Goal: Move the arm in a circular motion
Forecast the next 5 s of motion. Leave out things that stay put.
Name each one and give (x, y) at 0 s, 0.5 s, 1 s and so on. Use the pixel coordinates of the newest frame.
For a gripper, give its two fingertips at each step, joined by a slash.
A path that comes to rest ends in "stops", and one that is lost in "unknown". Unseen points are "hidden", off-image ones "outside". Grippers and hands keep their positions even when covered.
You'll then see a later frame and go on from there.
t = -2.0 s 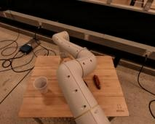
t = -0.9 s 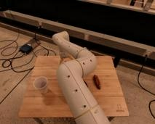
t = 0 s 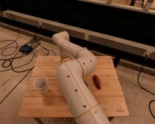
robot's right gripper: (61, 67)/(73, 63) (61, 67)/(73, 63) (59, 65)/(72, 61) (49, 61)/(62, 54) (44, 68)/(57, 58) (47, 75)/(62, 65) (60, 73)/(76, 66) (72, 67)/(88, 64) (80, 61)/(95, 59) (77, 55)/(92, 52) (66, 53)/(80, 49)

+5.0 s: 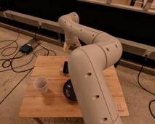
robot's right gripper: (66, 53)/(80, 49) (52, 61)/(65, 53) (42, 72)/(54, 60) (46, 79)/(60, 67) (59, 81)/(74, 72) (73, 79)/(90, 72) (82, 70)/(99, 66) (81, 61)/(96, 58) (70, 57)/(84, 52) (55, 59)/(69, 52) (42, 67)/(55, 57)

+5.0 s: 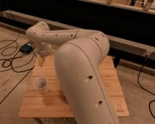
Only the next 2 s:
robot's right gripper: (42, 67)/(55, 57) (43, 81)/(55, 68) (56, 83)/(70, 71) (71, 78)/(86, 70) (76, 70)/(91, 64)

